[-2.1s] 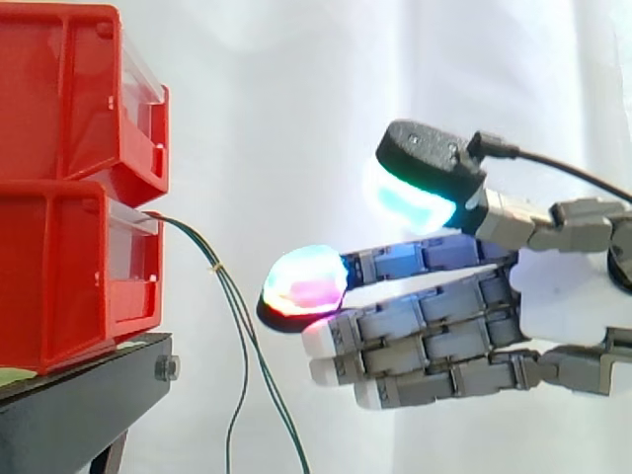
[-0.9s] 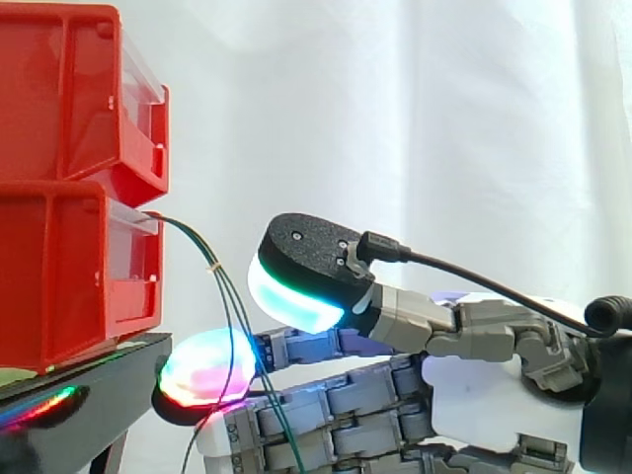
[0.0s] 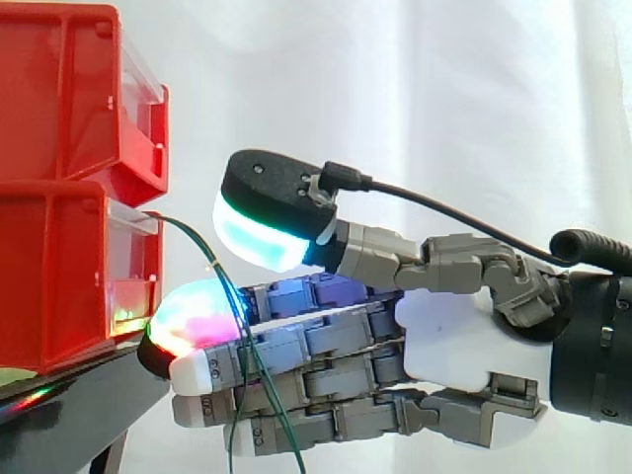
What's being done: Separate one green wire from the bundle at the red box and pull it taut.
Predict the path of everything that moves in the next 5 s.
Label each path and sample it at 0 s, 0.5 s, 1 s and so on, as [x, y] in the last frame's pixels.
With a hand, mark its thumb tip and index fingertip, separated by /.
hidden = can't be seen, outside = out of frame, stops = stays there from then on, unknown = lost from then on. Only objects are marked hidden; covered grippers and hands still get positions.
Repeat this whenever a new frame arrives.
green wire: [247, 324] [248, 326] [267, 325] [299, 316] [344, 298] [359, 293] [367, 282] [380, 274] stops
green wire with yellow tag: [244, 325] [246, 326] [262, 328] [288, 322] [322, 307] [331, 298] [341, 291] [367, 279] [364, 281] stops
green wire: [240, 326] [244, 326] [260, 327] [282, 318] [309, 298] [322, 293] [325, 282] [352, 271] [336, 276] [319, 282] [311, 286]
five-fingered robot hand: [219, 211]/[154, 330] [222, 265]/[166, 348] [229, 278]/[182, 343] [238, 257]/[200, 322] [248, 203]/[218, 282] [248, 213]/[223, 270] [253, 181]/[229, 261] [261, 203]/[252, 257] [265, 198]/[255, 256] [269, 193]/[259, 255] [273, 195]/[263, 257]

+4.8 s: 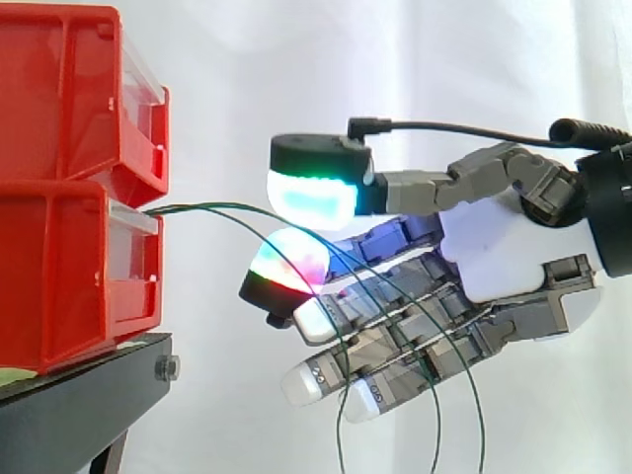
green wire: [379, 276] [387, 277] [389, 281] [369, 296] [375, 299] [401, 295] [433, 289] [446, 293] [443, 300] [436, 308] [430, 315]
green wire with yellow tag: [360, 283] [366, 282] [361, 285] [323, 298] [329, 299] [339, 296] [295, 289] [288, 298] [279, 303] [266, 306] [253, 309]
green wire: [309, 285] [314, 287] [318, 290] [319, 296] [326, 298] [335, 295] [264, 305] [255, 309] [254, 310] [251, 311] [248, 312]
five-fingered robot hand: [272, 191]/[261, 255] [276, 202]/[266, 259] [282, 217]/[271, 267] [292, 241]/[279, 284] [297, 229]/[288, 286] [305, 228]/[299, 281] [314, 215]/[307, 261] [321, 221]/[313, 262] [334, 241]/[329, 281] [349, 264]/[348, 303] [364, 287]/[367, 325]

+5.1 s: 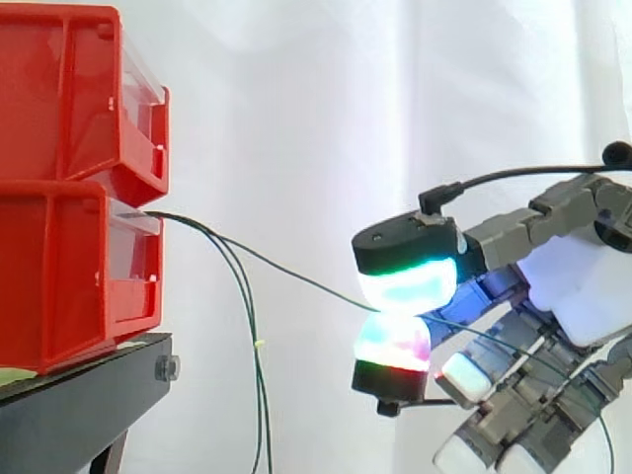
green wire: [429, 317] [410, 340] [435, 293] [444, 277] [448, 278] [451, 278] stops
green wire with yellow tag: [251, 310] [248, 310] [263, 307] [263, 306] [260, 307] [255, 309] [248, 311] stops
five-fingered robot hand: [367, 291]/[371, 330] [356, 309]/[358, 348] [382, 252]/[377, 292] [393, 236]/[386, 275] [395, 236]/[388, 275] [398, 234]/[389, 275] [400, 233]/[390, 275] [400, 233]/[391, 276] stops

